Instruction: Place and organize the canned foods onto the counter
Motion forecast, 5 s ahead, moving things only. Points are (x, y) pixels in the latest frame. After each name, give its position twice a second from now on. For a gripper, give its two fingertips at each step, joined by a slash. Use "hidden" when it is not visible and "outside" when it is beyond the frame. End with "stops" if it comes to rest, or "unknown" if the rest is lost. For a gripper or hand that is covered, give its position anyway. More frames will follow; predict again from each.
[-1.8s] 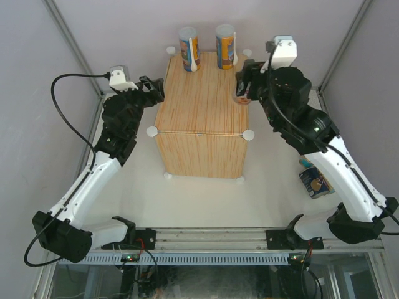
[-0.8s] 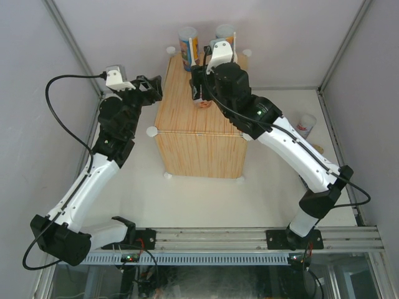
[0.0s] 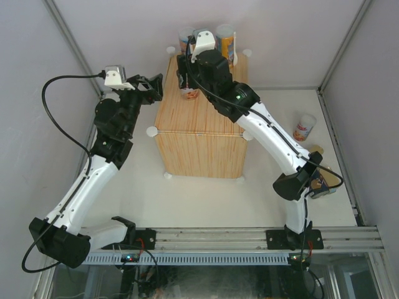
robot's left gripper: (140, 75)/(160, 74) (138, 77)/(159, 76) (139, 77)/(160, 77) (140, 78)/(160, 78) (141, 79)/(161, 79) (141, 79)/(162, 79) (145, 83)/(166, 84) (156, 87)/(177, 91) (168, 89)/(187, 94) (178, 81)/(198, 86) (176, 80)/(197, 83)
robot's right gripper: (182, 70)/(199, 66) (183, 66)/(200, 62) (181, 64)/(198, 61) (180, 64)/(197, 62) (178, 65)/(196, 62) (175, 65)/(196, 62) (176, 67)/(198, 64) (184, 61)/(207, 58) (221, 56)/(246, 58) (276, 65)/(298, 75) (292, 82)/(311, 94)

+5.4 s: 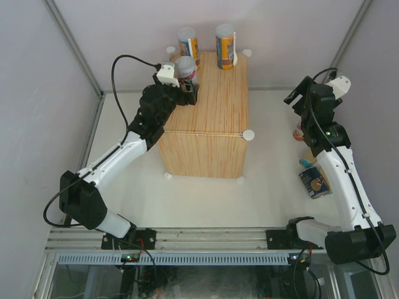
robot's left gripper: (179, 82)/(198, 85) (180, 81)/(197, 84) (178, 80)/(196, 82) (177, 79)/(195, 82) (177, 79)/(195, 82) (172, 77)/(189, 79) (176, 75)/(194, 78) (176, 76)/(196, 80) (172, 75)/(193, 78) (163, 70)/(186, 73) (156, 76)/(179, 79)
robot's right gripper: (295, 93)/(313, 105) (302, 101)/(318, 114) (301, 107)/(317, 121) (298, 110)/(314, 124) (298, 111)/(314, 125) (300, 112)/(316, 126) (300, 112)/(316, 126) (300, 112)/(316, 126) (300, 112)/(317, 127) (299, 113)/(317, 129) (301, 116)/(318, 132)

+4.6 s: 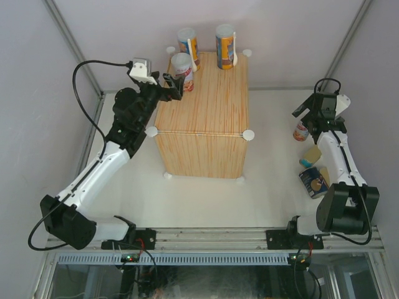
white can with red label: (304, 127) (304, 127) (304, 127) (304, 127) (304, 127) (302, 123) (298, 118) (279, 101) (254, 80) (231, 69) (220, 69)
robot's left gripper: (160, 72)/(183, 75) (154, 75)/(178, 79) (153, 77)/(177, 81) (153, 76)/(177, 81) (153, 77)/(177, 81) (150, 78)/(174, 80) (149, 80)/(173, 81) (148, 80)/(172, 80) (148, 80)/(171, 79) (148, 80)/(171, 79) (149, 83)/(172, 82)
robot's right gripper: (301, 114)/(318, 130) (300, 118)/(317, 133) (298, 116)/(315, 131) (299, 117)/(315, 131) (301, 120)/(312, 129) (298, 121)/(310, 129) (294, 113)/(307, 121) (283, 85)/(299, 92) (259, 58)/(278, 60) (223, 62)/(242, 60) (212, 61)/(230, 59)

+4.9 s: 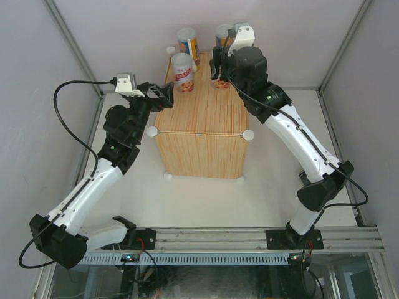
robot's right gripper: (212, 61)/(230, 59) (210, 62)/(228, 58) (213, 66)/(230, 63) (215, 65)/(232, 62) (217, 66)/(234, 63) (219, 66)/(236, 63) (217, 62)/(239, 60) (217, 59)/(241, 57) (221, 52)/(247, 52) (244, 44)/(273, 47) (279, 74)/(308, 81)

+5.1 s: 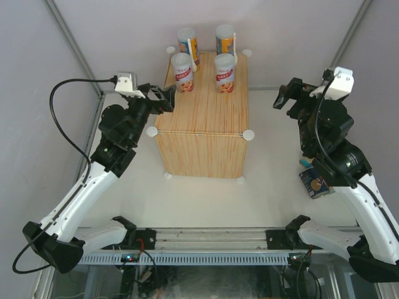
robot's left gripper: (151, 84)/(174, 85) (158, 85)/(181, 88) (161, 80)/(184, 83) (162, 76)/(185, 78) (157, 74)/(180, 77) stops
robot's right gripper: (283, 86)/(312, 94) (306, 127)/(329, 140) (304, 147)/(324, 162) (308, 149)/(325, 166) (308, 149)/(324, 165) (306, 147)/(322, 162) (304, 149)/(320, 164) (303, 151)/(318, 164) (303, 151)/(315, 162) (304, 152)/(312, 160) (303, 152)/(311, 159)

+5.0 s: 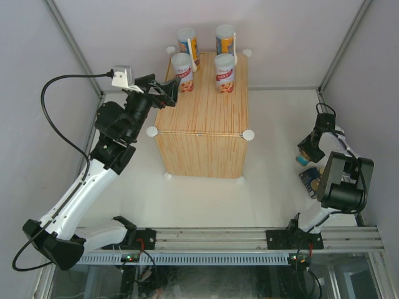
teal rectangular tin: (307, 154) (305, 147) (299, 136) (294, 125) (289, 117) (282, 106) (274, 97) (263, 88) (252, 78) (237, 73) (229, 73)
robot's left gripper: (155, 75)/(178, 77) (157, 76)/(179, 78) (161, 79)/(183, 82) (166, 83)/(187, 86) (169, 80)/(190, 84) (173, 76)/(193, 80) (179, 77)/(197, 82) (186, 80)/(203, 87) (193, 83)/(210, 93) (195, 85)/(213, 97) (197, 84)/(215, 98)
robot's right gripper: (303, 152)/(311, 160) (301, 144)/(309, 152) (297, 134)/(304, 142) (291, 123)/(298, 131) (286, 118)/(295, 125) (278, 108)/(286, 115) (269, 101)/(278, 107) (260, 92)/(266, 98) (251, 82)/(255, 89) (237, 77)/(240, 84) (227, 77)/(231, 85)

